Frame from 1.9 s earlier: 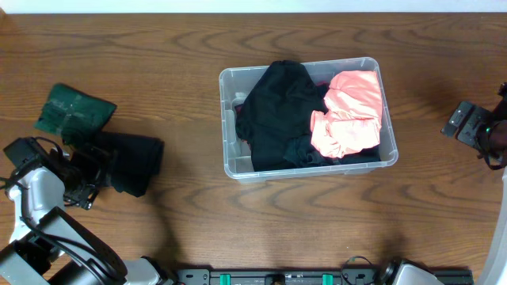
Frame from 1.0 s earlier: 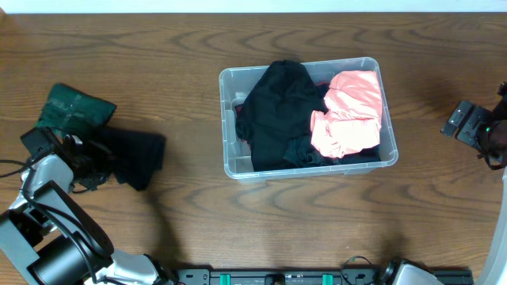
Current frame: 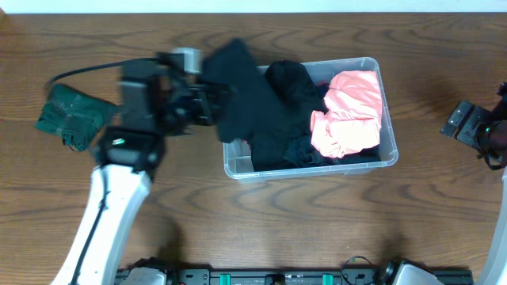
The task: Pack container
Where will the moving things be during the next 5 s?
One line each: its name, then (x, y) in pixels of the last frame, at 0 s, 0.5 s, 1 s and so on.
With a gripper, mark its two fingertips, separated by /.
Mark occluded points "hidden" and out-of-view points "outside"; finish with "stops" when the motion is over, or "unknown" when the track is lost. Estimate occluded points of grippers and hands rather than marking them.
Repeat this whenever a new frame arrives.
black folded garment with tape: (240, 93) (299, 117) stops
green folded garment with tape: (75, 116) (75, 116) (75, 116) (75, 116) (75, 116) (77, 114) (87, 107) (109, 94) (200, 80) (256, 109) (259, 119)
robot's left gripper: (228, 79)/(231, 80) (300, 105)/(303, 106) (267, 98)/(298, 108) (92, 74)/(140, 65) (16, 121)/(44, 93) (40, 119)/(63, 95) (76, 108)/(83, 101) (66, 67)/(67, 66) (179, 57)/(180, 57) (252, 98)/(253, 98) (238, 109)/(263, 117)

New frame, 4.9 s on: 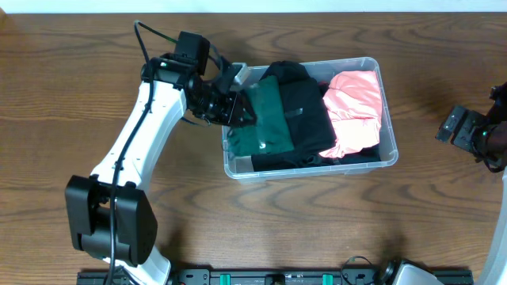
green folded garment with tape: (260, 119) (256, 122) (255, 127) stops
robot's left gripper: (250, 108)/(261, 111) (208, 49)/(247, 67) (270, 79)/(275, 83) (254, 80)/(278, 94) (133, 30)/(181, 38) (125, 51)/(170, 55) (116, 113)/(167, 119) (127, 184)/(177, 192) (132, 196)/(181, 204) stops
robot's right gripper: (444, 127)/(487, 149) (444, 126)/(487, 149) (443, 127)/(487, 149) (437, 126)/(481, 147) (386, 86)/(431, 86) (378, 81)/(423, 80) (392, 145)/(442, 145) (392, 205)/(442, 206) (392, 205)/(442, 207) (381, 182)/(428, 182) (373, 160)/(417, 158)

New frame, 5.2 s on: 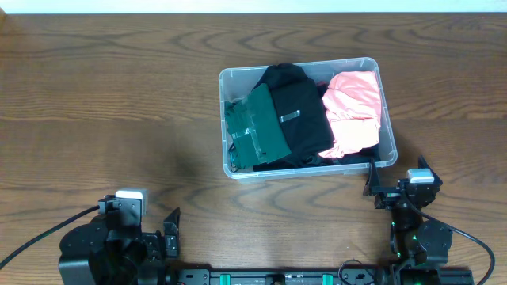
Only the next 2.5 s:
robot's left gripper: (133, 196)/(181, 204) (133, 196)/(181, 204) (134, 194)/(182, 202) (138, 181)/(183, 186) (134, 154)/(179, 158) (133, 153)/(178, 157)

